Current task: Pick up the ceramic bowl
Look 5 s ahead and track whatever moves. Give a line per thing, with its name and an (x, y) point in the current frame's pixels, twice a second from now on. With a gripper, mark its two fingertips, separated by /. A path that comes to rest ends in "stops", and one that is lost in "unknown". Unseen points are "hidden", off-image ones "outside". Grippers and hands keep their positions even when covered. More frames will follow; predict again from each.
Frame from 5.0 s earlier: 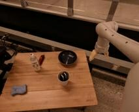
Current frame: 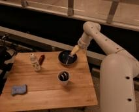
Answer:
black ceramic bowl: (68, 58) (68, 58) (68, 58) (68, 58) (68, 58) (68, 58) (68, 58) (68, 58) (66, 62) (65, 61) (65, 60)
robot's right gripper: (72, 55)/(82, 53) (72, 56)/(82, 54) (72, 57)/(82, 55) (72, 57)/(82, 55) (72, 58)/(82, 56) (71, 59)/(81, 57) (71, 60)/(81, 58) (74, 60)/(77, 60) (73, 59)/(76, 58) (72, 57)/(75, 57) (71, 56)/(74, 55)

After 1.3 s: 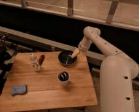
black ceramic bowl: (68, 58) (68, 58) (68, 58) (68, 58) (68, 58) (67, 60) (66, 61) (65, 61) (65, 59) (64, 57) (63, 56)
robot's right gripper: (72, 57)/(82, 56) (72, 58)/(83, 56) (72, 58)/(82, 57) (71, 59)/(81, 58) (72, 60)/(78, 59) (73, 60)/(76, 59) (73, 58)/(75, 57) (72, 56)/(74, 56) (71, 55)/(74, 54) (71, 53)/(73, 52) (70, 51)/(73, 51)

